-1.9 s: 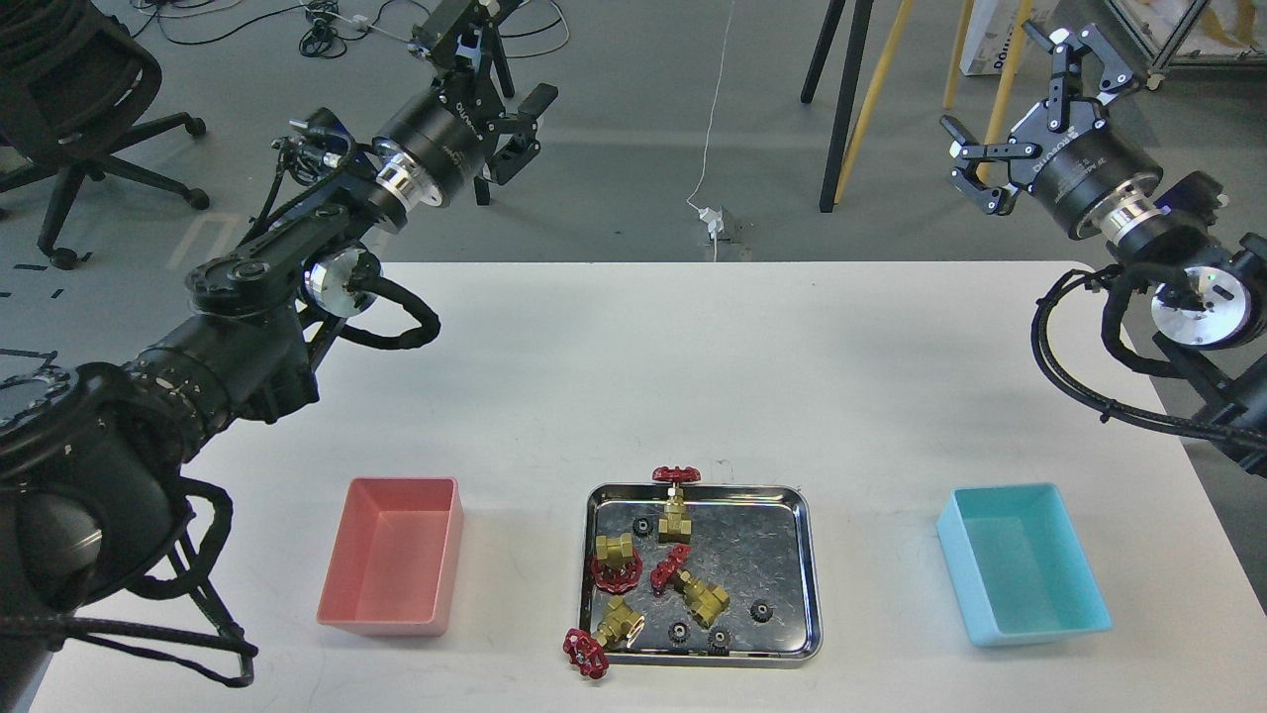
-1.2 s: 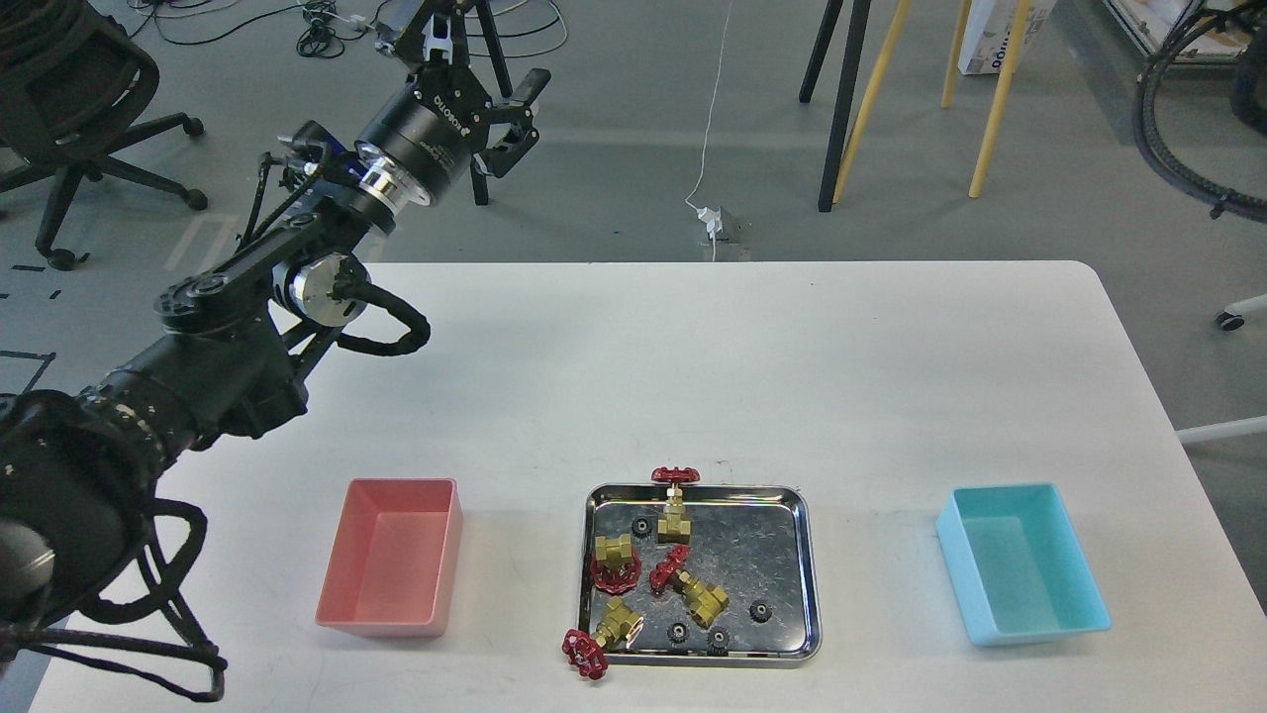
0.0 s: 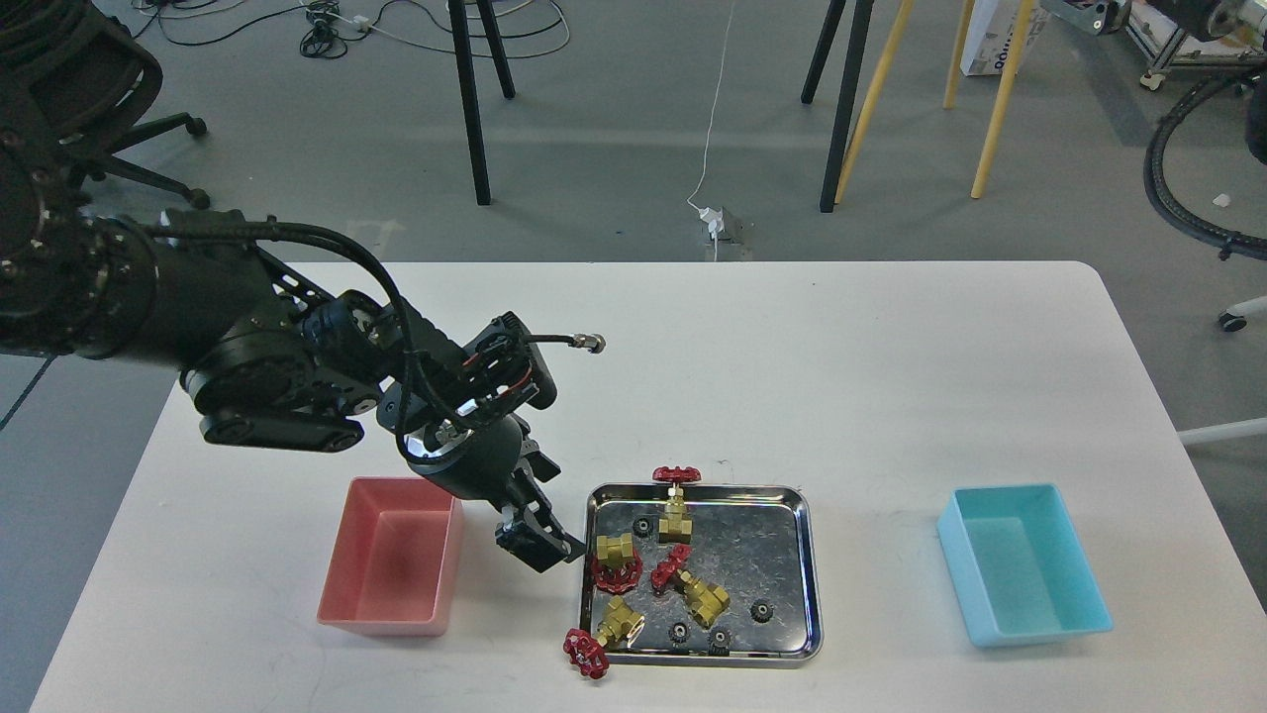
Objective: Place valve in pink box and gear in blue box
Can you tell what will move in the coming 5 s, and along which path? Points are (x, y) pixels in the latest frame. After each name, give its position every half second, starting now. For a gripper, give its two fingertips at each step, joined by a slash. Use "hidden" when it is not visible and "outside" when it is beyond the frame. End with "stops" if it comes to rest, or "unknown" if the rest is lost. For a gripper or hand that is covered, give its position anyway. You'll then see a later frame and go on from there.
brass valve with red handwheel: (616, 562) (616, 562) (616, 562) (616, 562) (616, 562) (622, 520) (517, 476) (428, 465) (397, 506) (403, 530) (406, 542)
robot's left gripper: (563, 557)/(537, 485) (585, 576)/(559, 509) (614, 579)/(588, 518) (620, 578)/(599, 530) (608, 573)/(599, 549) (604, 539)/(601, 532) (535, 445)/(532, 438) (384, 478)/(380, 470) (376, 519)/(372, 512) (389, 538)/(386, 532) (395, 551)/(385, 534)

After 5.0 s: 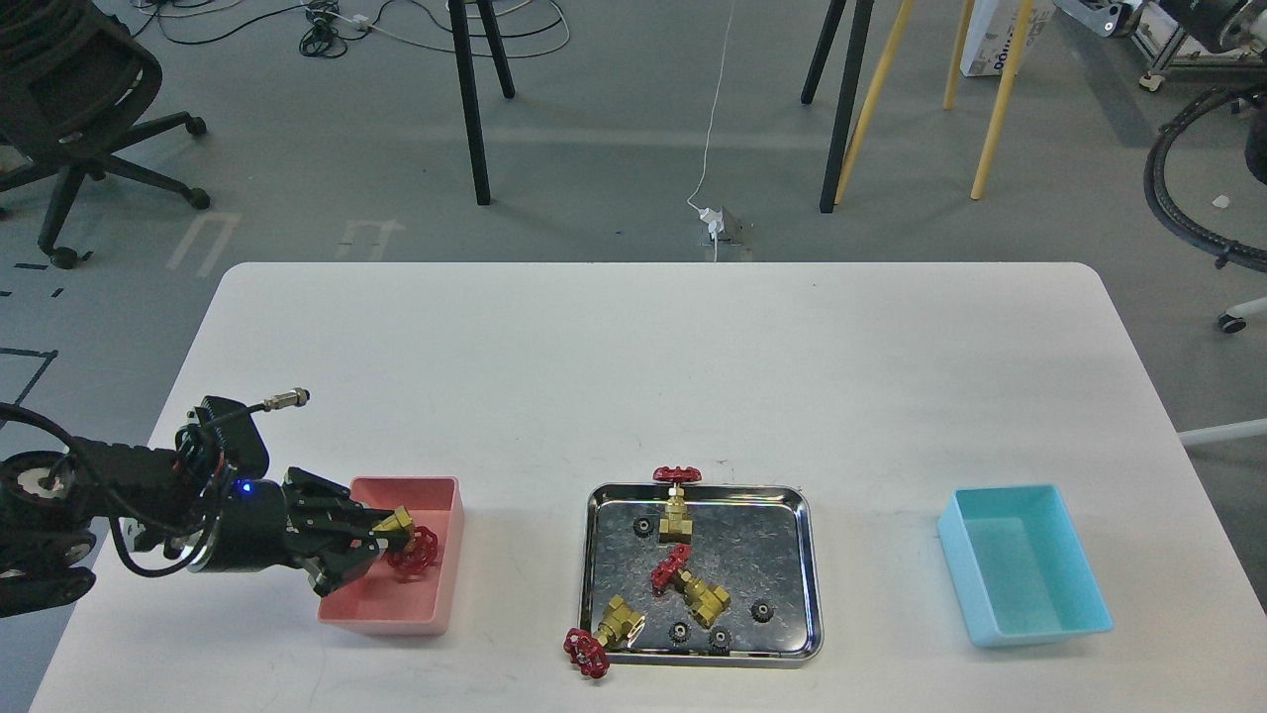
robot's left gripper: (395, 552)/(385, 534) (398, 554)/(379, 522) (389, 380)/(360, 354) (511, 58)/(517, 117) (590, 45)/(610, 113) (596, 77)/(616, 141) (591, 88)/(610, 151) (589, 97)/(608, 160) (586, 104)/(606, 167) stops
robot's right gripper: outside outside outside/(914, 54) (745, 424)/(809, 407) (760, 564)/(789, 506) (767, 608)/(782, 559) (771, 617)/(785, 569) (758, 629)/(771, 580) (752, 629)/(763, 588) (755, 615)/(756, 610) (802, 492)/(803, 489)

